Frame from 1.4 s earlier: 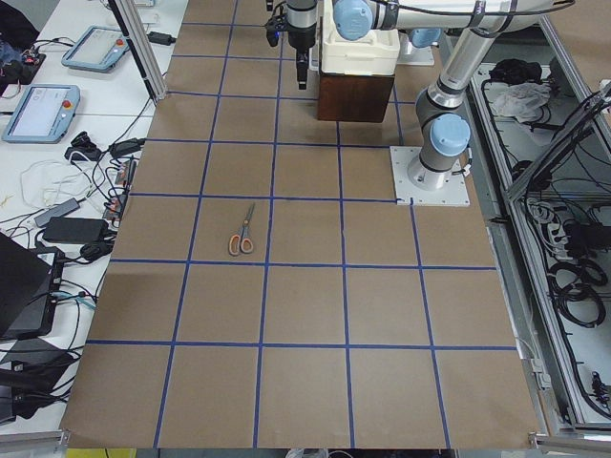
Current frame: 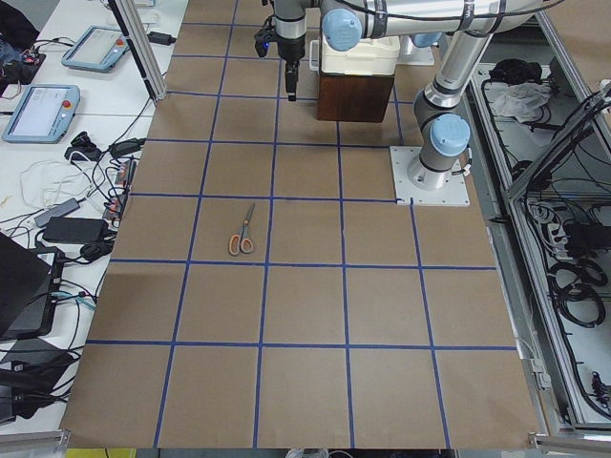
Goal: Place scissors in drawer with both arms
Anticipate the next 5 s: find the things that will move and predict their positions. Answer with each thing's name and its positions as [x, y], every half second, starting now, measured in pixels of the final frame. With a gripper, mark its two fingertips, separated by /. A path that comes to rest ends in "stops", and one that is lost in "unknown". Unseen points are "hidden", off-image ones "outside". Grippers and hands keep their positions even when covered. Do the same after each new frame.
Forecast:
robot's left gripper: [292, 102]/[294, 84] [268, 136]/[279, 117] [251, 167]/[272, 151] [242, 195]/[268, 185] [234, 213]/[261, 210] [225, 222]/[252, 225] [227, 225]/[253, 229] [232, 226]/[256, 229] [235, 227]/[258, 230] [241, 230]/[255, 232] [242, 226]/[251, 228]
robot's right gripper: [276, 22]/[265, 8] [283, 32]/[268, 21] [291, 42]/[275, 32] [296, 45]/[278, 38] [298, 43]/[278, 41] [304, 47]/[282, 49] [306, 51]/[284, 55] [309, 55]/[287, 59] [311, 55]/[290, 59] stops

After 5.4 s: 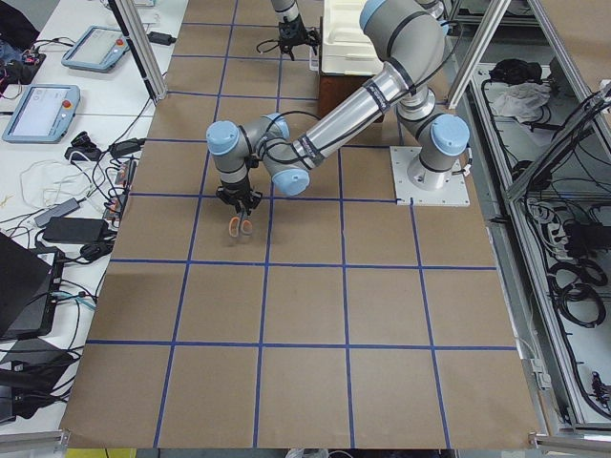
orange-handled scissors: [242, 216] [242, 207] [243, 199] stops
wooden drawer with white handle: [342, 63] [342, 63] [342, 63] [341, 63] [338, 63] [336, 63] [327, 63] [318, 63] [308, 63] [301, 63] [296, 63]
robot's left gripper: [240, 213]/[249, 214] [240, 192]/[249, 194] stops
robot's right gripper: [315, 56]/[294, 62] [316, 58]/[295, 63] [315, 58]/[294, 64] [313, 58]/[292, 64] [310, 60]/[289, 65] [305, 62]/[284, 67] [300, 62]/[279, 66] [287, 64]/[266, 66] [277, 63]/[256, 65] [270, 60]/[249, 61] [266, 62]/[244, 63]

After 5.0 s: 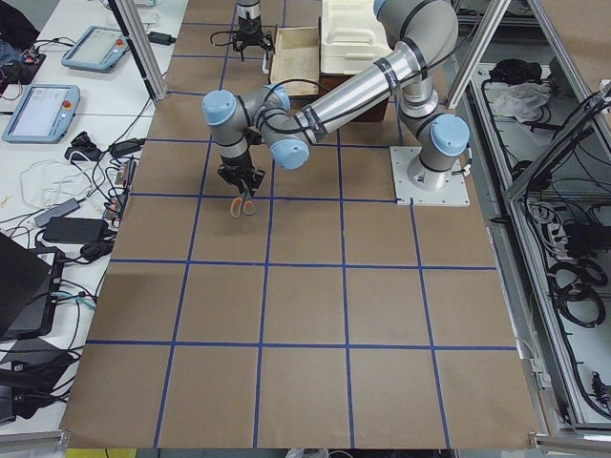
orange-handled scissors: [244, 196] [242, 191] [240, 175] [241, 154] [250, 122] [258, 90] [272, 72] [280, 66] [287, 63] [292, 61] [293, 66]
robot's left gripper: [244, 193]/[253, 194] [242, 189]/[251, 190] [240, 176]/[249, 178] [239, 155]/[247, 158] [244, 124]/[252, 126] [257, 90]/[265, 92] [272, 70]/[280, 73] [282, 63]/[289, 65] [289, 58]/[296, 60] [291, 58]/[299, 59] [286, 52]/[304, 56]
robot's right gripper: [266, 62]/[244, 63] [265, 62]/[243, 63] [264, 62]/[242, 62] [266, 50]/[244, 50] [271, 26]/[249, 22] [277, 1]/outside outside outside outside outside outside

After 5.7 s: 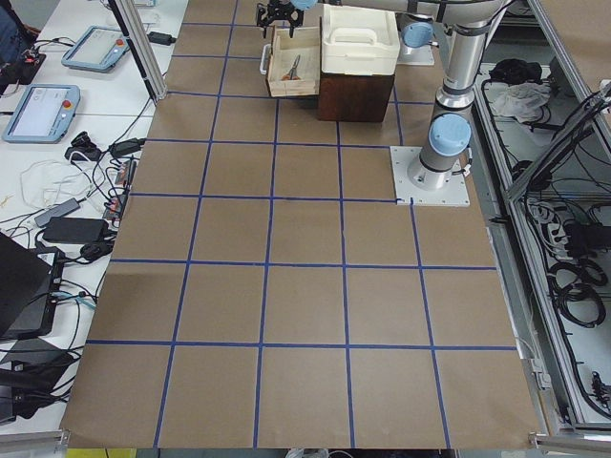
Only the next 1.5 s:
robot's left gripper: [266, 39]/[289, 39] [258, 51]/[273, 39] [264, 69]/[269, 51] [270, 83]/[270, 64]

